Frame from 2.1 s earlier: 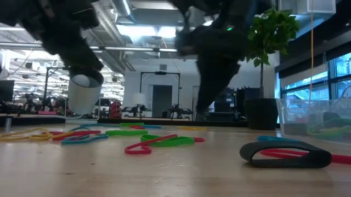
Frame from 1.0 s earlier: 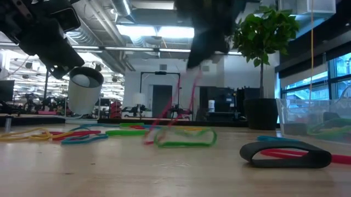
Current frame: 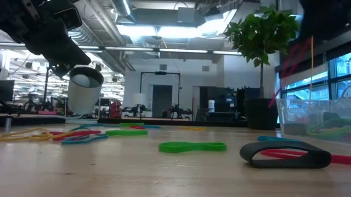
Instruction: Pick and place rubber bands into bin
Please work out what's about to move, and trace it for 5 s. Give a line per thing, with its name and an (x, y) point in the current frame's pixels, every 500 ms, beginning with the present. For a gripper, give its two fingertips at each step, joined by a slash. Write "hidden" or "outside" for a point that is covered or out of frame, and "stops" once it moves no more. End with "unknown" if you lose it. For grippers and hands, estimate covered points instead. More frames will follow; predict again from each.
red rubber band: (292, 68) (334, 96) (339, 112) (337, 119) stops
yellow rubber band: (193, 129) (193, 129) (193, 129) (193, 129) (193, 129) (193, 129) (193, 129) (192, 127) (187, 118) (211, 101) (279, 75)
robot's left gripper: (90, 63)/(90, 63) (99, 59)/(99, 59) (103, 58)/(103, 58) (104, 58)/(104, 58) (103, 58)/(103, 58) (99, 58)/(99, 58) (99, 58)/(99, 58) (102, 58)/(102, 58) stops
robot's right gripper: (302, 43)/(302, 43) (345, 63)/(345, 63) (339, 93)/(339, 93) (350, 113)/outside (317, 73)/(322, 76) (216, 65)/(218, 66) (188, 110)/(194, 110) (186, 130)/(194, 129) (191, 127)/(191, 127) (207, 75)/(207, 75) (281, 39)/(281, 39)

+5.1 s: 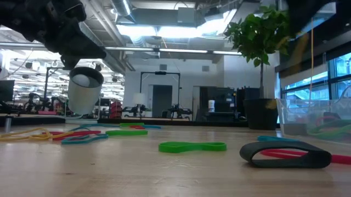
yellow rubber band: (288, 71) (332, 79) (333, 103) (331, 125) (333, 129) stops
blue rubber band: (84, 139) (84, 139) (84, 139) (84, 139) (84, 139) (84, 139) (84, 139) (84, 139) (84, 139) (90, 128) (100, 114)
robot's left gripper: (106, 56)/(106, 56) (110, 43)/(110, 43) (117, 32)/(117, 32) (140, 56)/(140, 56) (141, 56)/(141, 56) (140, 57)/(140, 56) (83, 77)/(83, 77) (75, 100)/(73, 99) (81, 128)/(75, 130) (81, 127)/(81, 127) (111, 87)/(111, 87)
robot's right gripper: (294, 37)/(294, 37) outside outside outside outside (349, 63)/(349, 65) (327, 25)/(327, 26) (295, 34)/(296, 36) (284, 40)/(284, 42) (286, 42)/(286, 43) (267, 47)/(267, 47)

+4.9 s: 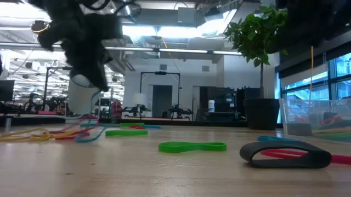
blue rubber band: (95, 118) (132, 83) (189, 55) (283, 64) (340, 84) (341, 113) (339, 118) (337, 124) stops
wide green rubber band: (127, 132) (127, 132) (127, 132) (127, 132) (127, 132) (127, 132) (127, 132) (127, 132) (127, 132) (139, 126) (200, 92)
robot's left gripper: (107, 91)/(107, 91) (137, 57)/(137, 57) (192, 29)/(192, 29) (305, 24)/(305, 24) outside (339, 91)/(346, 91) (308, 72)/(323, 68) (254, 77)/(254, 76) (141, 88)/(143, 87) (122, 131)/(121, 135) (184, 105)/(184, 105)
robot's right gripper: (272, 50)/(272, 50) (254, 35)/(254, 35) (260, 7)/(260, 7) outside outside outside outside outside outside outside outside

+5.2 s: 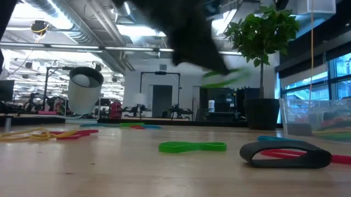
wide green rubber band: (225, 78) (282, 85) (316, 104) (336, 116) stops
red rubber band: (308, 156) (308, 156) (308, 156) (308, 156) (308, 156) (308, 156) (308, 156) (308, 156) (308, 156) (240, 92) (286, 90)
robot's left gripper: (227, 75)/(227, 75) (338, 62)/(338, 62) (330, 102)/(336, 100) (264, 88)/(269, 88) (191, 64)/(191, 64) (133, 32)/(133, 32) (108, 29)/(108, 29) (104, 28)/(103, 28) (103, 28)/(103, 28) (105, 26)/(105, 26) (113, 27)/(113, 27)
robot's right gripper: outside outside outside outside (277, 5)/(277, 5) (267, 64)/(267, 64) (272, 103)/(271, 103) (272, 150)/(268, 147) (267, 154)/(267, 154) (237, 42)/(237, 42) (291, 24)/(291, 24)

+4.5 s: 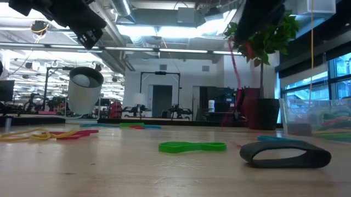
red rubber band: (240, 92) (286, 90) (331, 88) (339, 96) (337, 106) (335, 116) (335, 119) (335, 119) (335, 119) hidden (335, 119)
wide black rubber band: (286, 154) (286, 154) (286, 154) (286, 154) (286, 154) (286, 154) (286, 154) (286, 154) (286, 154) (286, 155) (255, 94)
robot's left gripper: (105, 26)/(105, 26) (113, 27)/(113, 27) (120, 28)/(120, 28) (121, 29)/(121, 28) (120, 28)/(120, 28) (120, 28)/(120, 28) (120, 28)/(120, 28) (117, 36)/(117, 33) (112, 45)/(111, 42) stops
robot's right gripper: (237, 42)/(237, 42) (291, 24)/(291, 24) (343, 68)/(343, 68) outside (350, 86)/outside (346, 99)/(347, 100) (315, 73)/(316, 79) (252, 49)/(252, 51) (258, 81)/(253, 89) (299, 180)/(284, 165) (254, 106)/(255, 106)

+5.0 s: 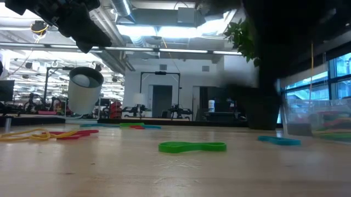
wide black rubber band: (255, 94) (296, 61) hidden hidden (346, 114) stops
blue rubber band: (99, 125) (99, 125) (99, 125) (99, 125) (99, 125) (99, 125) (99, 125) (99, 125) (99, 125) (118, 94) (203, 50)
robot's left gripper: (111, 45)/(110, 42) (116, 38)/(115, 35) (117, 37)/(117, 34) (118, 40)/(118, 35) (119, 45)/(121, 39) (116, 79)/(121, 75) (108, 110)/(107, 112) (102, 123)/(96, 124) (100, 125)/(99, 125) (112, 90)/(112, 90) (196, 54)/(196, 54)
robot's right gripper: (254, 106)/(255, 106) (289, 46)/(289, 46) outside outside outside (308, 43)/(310, 53) (296, 41)/(303, 52) (288, 44)/(297, 54) (288, 45)/(297, 55) (295, 51)/(304, 59) (294, 47)/(303, 56)

